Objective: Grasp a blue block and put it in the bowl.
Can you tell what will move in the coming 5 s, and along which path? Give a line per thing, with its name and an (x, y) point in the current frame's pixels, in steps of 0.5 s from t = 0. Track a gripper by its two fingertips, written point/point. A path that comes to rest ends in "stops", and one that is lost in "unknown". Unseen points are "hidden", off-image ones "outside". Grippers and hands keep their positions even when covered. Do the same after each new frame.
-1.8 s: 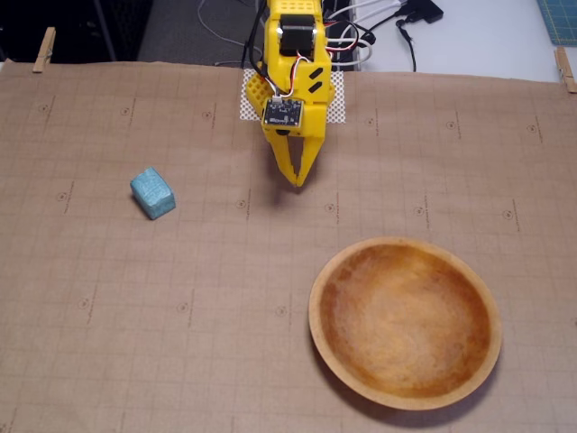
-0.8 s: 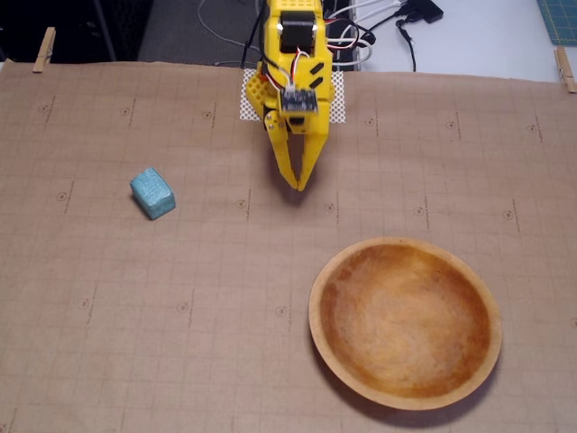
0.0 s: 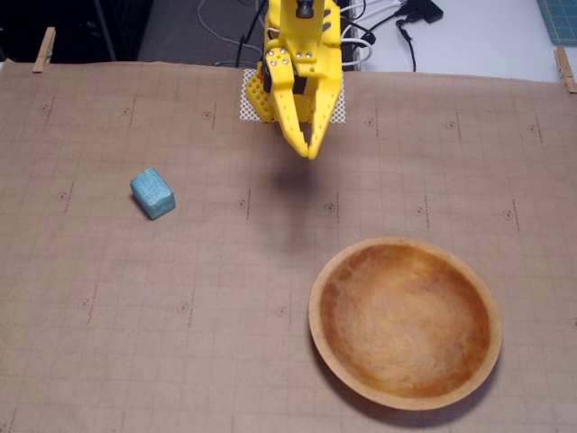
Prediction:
gripper: (309, 161)/(309, 161) (254, 191)/(251, 190) (229, 206)/(157, 187) (211, 191)/(118, 162) (156, 192)/(83, 148) (146, 204)/(82, 157) (163, 196)/(100, 152) (178, 198)/(117, 155) (178, 211)/(121, 167) (177, 211)/(128, 164) (169, 217)/(123, 170)

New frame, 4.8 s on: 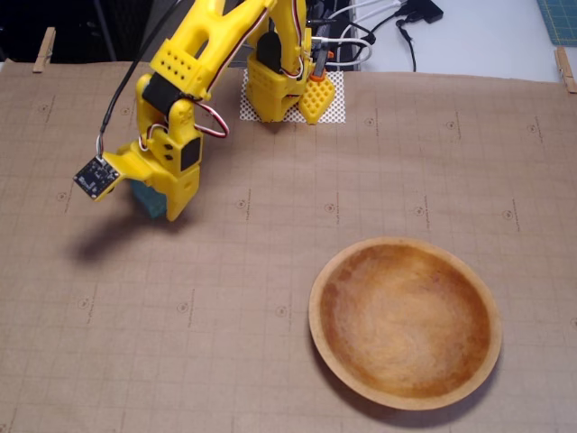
blue block: (152, 193) (152, 193) (152, 193) (152, 193) (153, 198) (153, 203) (151, 205) (148, 206) (168, 207) (212, 202) (284, 209)
gripper: (170, 214)/(124, 166) (165, 216)/(121, 167) (174, 210)/(126, 163) (177, 206)/(129, 160) (177, 211)/(150, 185) (174, 213)/(151, 194) (173, 214)/(153, 197) (165, 216)/(143, 199) (182, 221)/(151, 207) (231, 219)/(191, 210) (307, 225)/(262, 223)

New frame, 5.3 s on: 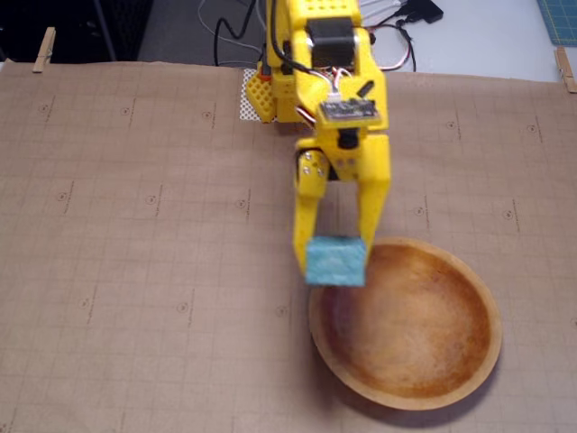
blue block: (335, 262) (372, 276) (390, 274) (401, 281) (401, 301) (400, 320) (396, 328) (393, 332) stops
gripper: (353, 272)/(310, 275) (390, 288)/(349, 295) (405, 284)/(368, 292) (414, 286)/(379, 296) (403, 312)/(371, 321) (411, 323)/(380, 333) (418, 321)/(382, 333) (418, 317)/(353, 339) (433, 274)/(362, 300) (402, 222)/(331, 241) (319, 207)/(307, 207)

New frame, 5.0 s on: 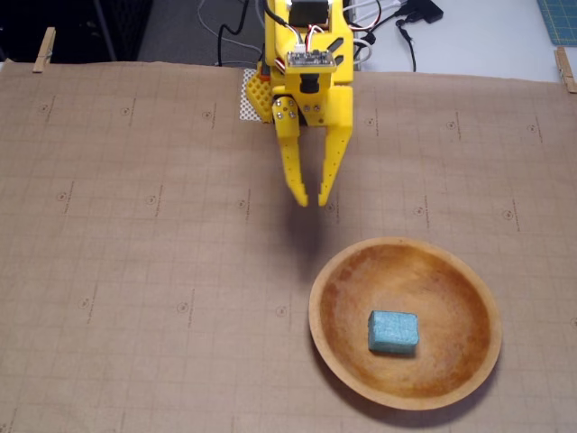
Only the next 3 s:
gripper: (319, 207)/(307, 207) (311, 195)/(311, 195) (309, 195)/(309, 195) (306, 190)/(306, 190) (294, 191)/(294, 191) (293, 187)/(293, 187) (292, 185)/(292, 185)

